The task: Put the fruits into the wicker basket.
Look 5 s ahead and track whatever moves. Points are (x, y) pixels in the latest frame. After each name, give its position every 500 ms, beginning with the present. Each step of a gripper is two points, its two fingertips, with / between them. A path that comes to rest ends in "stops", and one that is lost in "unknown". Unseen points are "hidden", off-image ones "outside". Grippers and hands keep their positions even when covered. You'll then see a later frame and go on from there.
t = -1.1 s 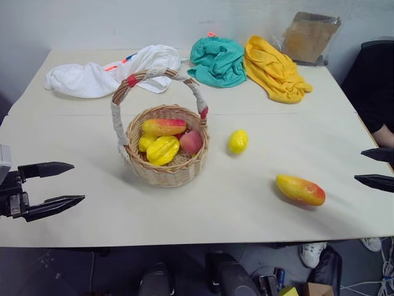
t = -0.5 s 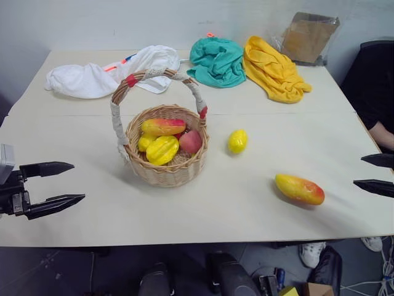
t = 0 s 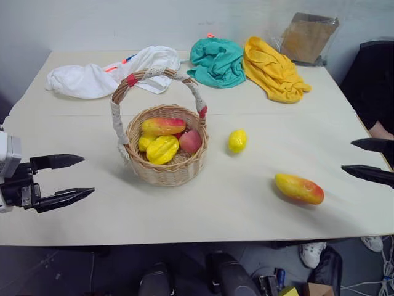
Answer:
yellow lemon: (238, 141) (238, 140) (238, 139) (238, 134) (180, 139) (186, 153) (181, 152) (181, 152) (181, 152) (180, 152) (174, 152)
yellow-red papaya: (299, 189) (299, 189) (299, 189) (299, 189) (299, 189) (299, 188) (296, 185) (269, 166) (177, 125) (153, 141) (145, 141)
wicker basket: (164, 137) (164, 137) (164, 137) (164, 137) (164, 137) (164, 137) (164, 137) (164, 137) (164, 137) (162, 136) (156, 132)
left gripper: (85, 159)/(95, 189) (120, 145)/(129, 181) (153, 132)/(162, 173) (137, 126)/(148, 164) (126, 120)/(138, 159) (154, 130)/(161, 170) (177, 133)/(177, 176) (168, 127)/(171, 168) (127, 121)/(138, 157) (130, 120)/(143, 158) (132, 114)/(145, 152)
right gripper: (350, 142)/(340, 167) (294, 133)/(284, 152) (236, 132)/(227, 142) (233, 126)/(223, 139) (186, 124)/(177, 144) (256, 134)/(247, 158) (308, 175)/(300, 198) (275, 164)/(267, 182) (190, 120)/(182, 140) (193, 107)/(180, 126) (198, 107)/(187, 118)

